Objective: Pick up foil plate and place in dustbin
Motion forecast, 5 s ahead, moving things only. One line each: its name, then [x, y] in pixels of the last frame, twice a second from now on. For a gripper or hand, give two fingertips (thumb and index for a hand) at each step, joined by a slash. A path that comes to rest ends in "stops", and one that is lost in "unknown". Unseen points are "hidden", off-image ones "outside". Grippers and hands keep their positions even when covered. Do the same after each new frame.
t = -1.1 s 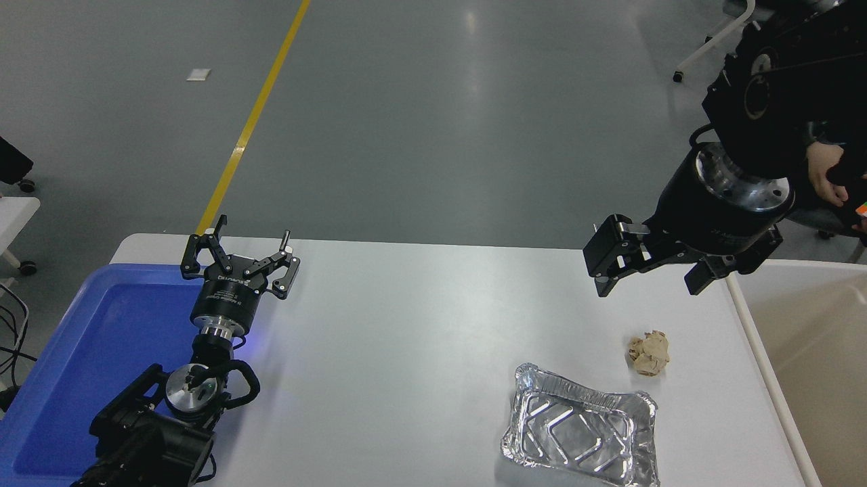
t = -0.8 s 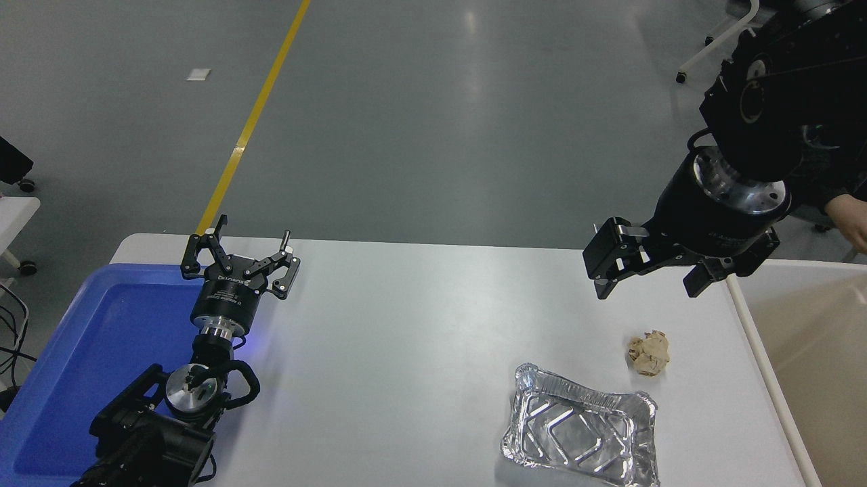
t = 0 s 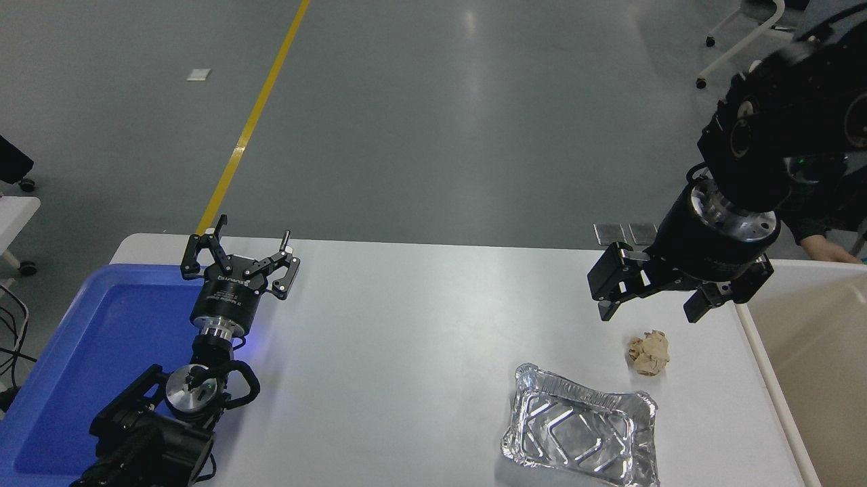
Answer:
silver foil plate: [581, 427] [581, 427] [581, 427] [581, 427] [581, 427] [588, 430] [602, 421] [643, 369] [723, 261] [809, 175] [866, 119]
robot's right gripper: [614, 316]/[693, 317] [621, 357]/[689, 370] [641, 421]/[699, 438] [645, 436]/[702, 452] [639, 447]/[683, 458] [654, 455]/[654, 455] [658, 450]/[658, 450] [710, 384]/[710, 384] [802, 287]/[802, 287] outside outside

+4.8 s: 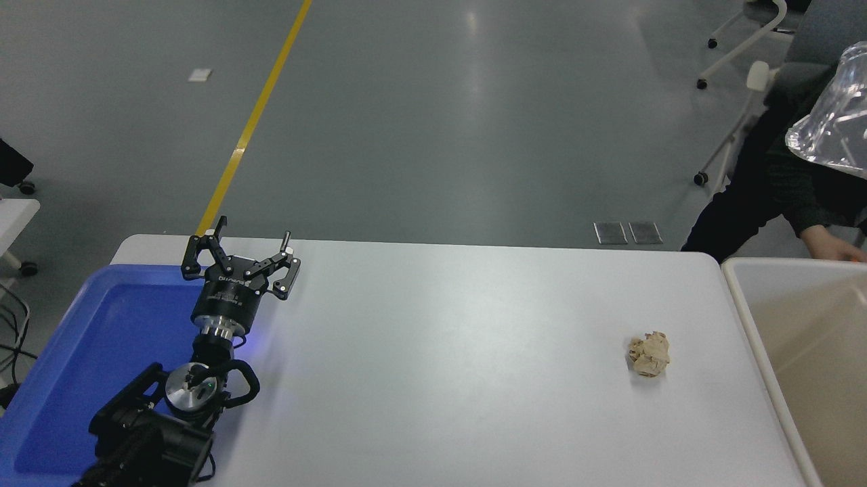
silver foil plate: [866, 119] hidden [866, 260] [862, 357] hidden hidden hidden hidden hidden hidden hidden
human hand: [864, 256]/[853, 266] [860, 261]/[848, 269] [854, 253]/[847, 268] [865, 256]/[854, 266] [863, 250]/[851, 264] [864, 248]/[852, 262] [865, 249]/[855, 262] [865, 252]/[851, 265] [864, 258]/[849, 268] [850, 257]/[839, 267] [833, 253]/[826, 265]
robot's right gripper: outside outside outside outside outside outside outside [828, 212]/outside [751, 197]/[823, 204] [640, 267]/[709, 266] [600, 338]/[671, 333]

